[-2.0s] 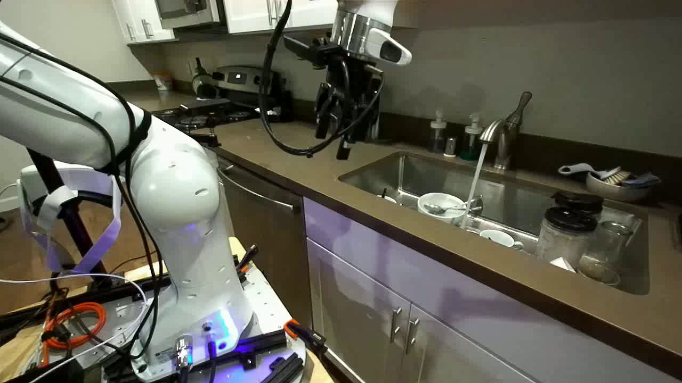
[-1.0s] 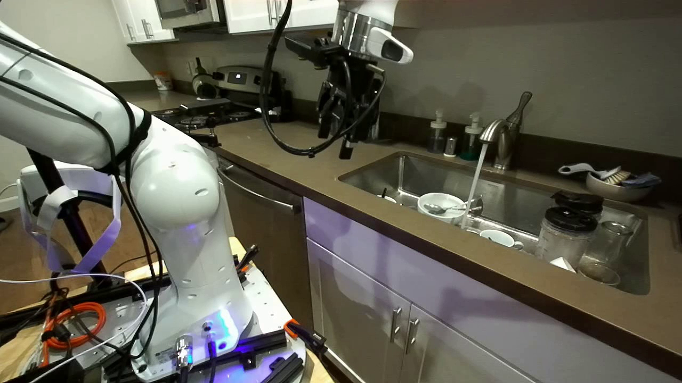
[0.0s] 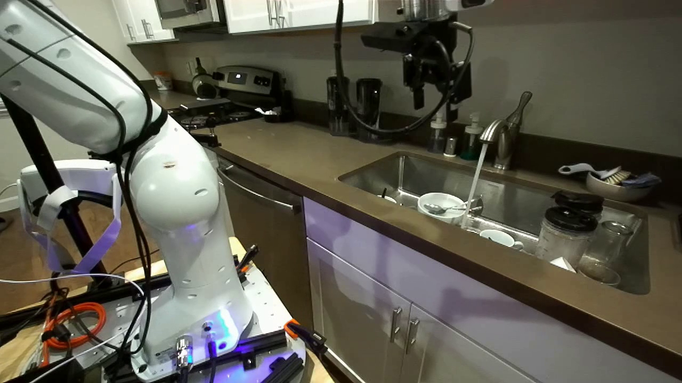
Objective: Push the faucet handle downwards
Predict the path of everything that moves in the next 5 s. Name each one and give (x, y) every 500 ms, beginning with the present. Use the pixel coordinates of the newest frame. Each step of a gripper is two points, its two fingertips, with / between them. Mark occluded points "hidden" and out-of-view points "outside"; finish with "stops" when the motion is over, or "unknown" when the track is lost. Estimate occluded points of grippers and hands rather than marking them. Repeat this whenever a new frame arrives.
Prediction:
gripper: (451, 121)/(422, 109) (454, 133)/(425, 122) (427, 153)/(402, 138) (431, 150)/(405, 136) (457, 130)/(429, 119) (486, 122)/(455, 114) (522, 101)/(489, 97) (523, 101)/(490, 97) (523, 102)/(491, 97) (533, 92)/(500, 90) (526, 83)/(505, 82)

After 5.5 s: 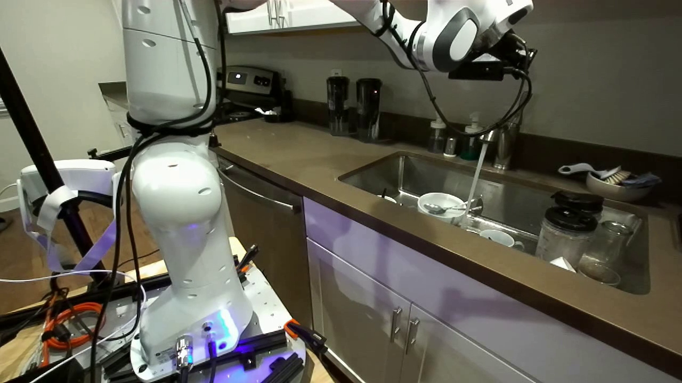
gripper: (525, 76)/(520, 76) (525, 83)/(523, 83) (528, 81)/(526, 81) (525, 78)/(523, 78) (522, 81)/(521, 81) (527, 81)/(525, 81) (531, 85)/(529, 84) (533, 91)/(531, 91) (541, 92)/(539, 92) stops

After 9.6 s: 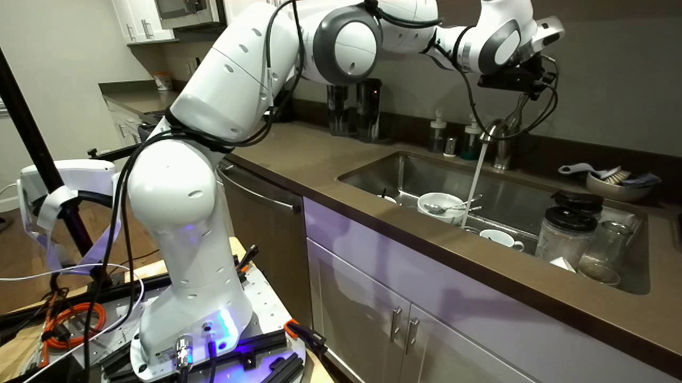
gripper: (537, 98)/(536, 98) (535, 98)/(533, 98) (535, 92)/(534, 92) (535, 92)/(534, 92) (535, 92)/(534, 92) (534, 84)/(533, 84) (536, 90)/(535, 90) stops

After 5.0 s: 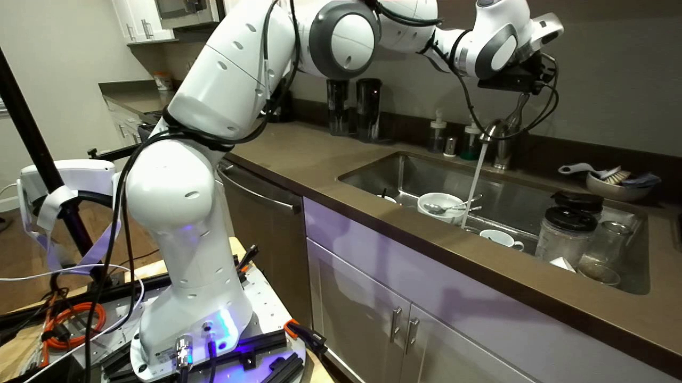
gripper: (539, 92)/(537, 92) (533, 92)/(531, 92) (533, 92)/(532, 92) (531, 93)/(530, 93) (523, 97)/(522, 97) (508, 100)/(507, 100) (486, 118)/(485, 118) (469, 117)/(468, 117) (467, 112)/(466, 112) (453, 101)/(452, 100) (429, 102)/(428, 102)

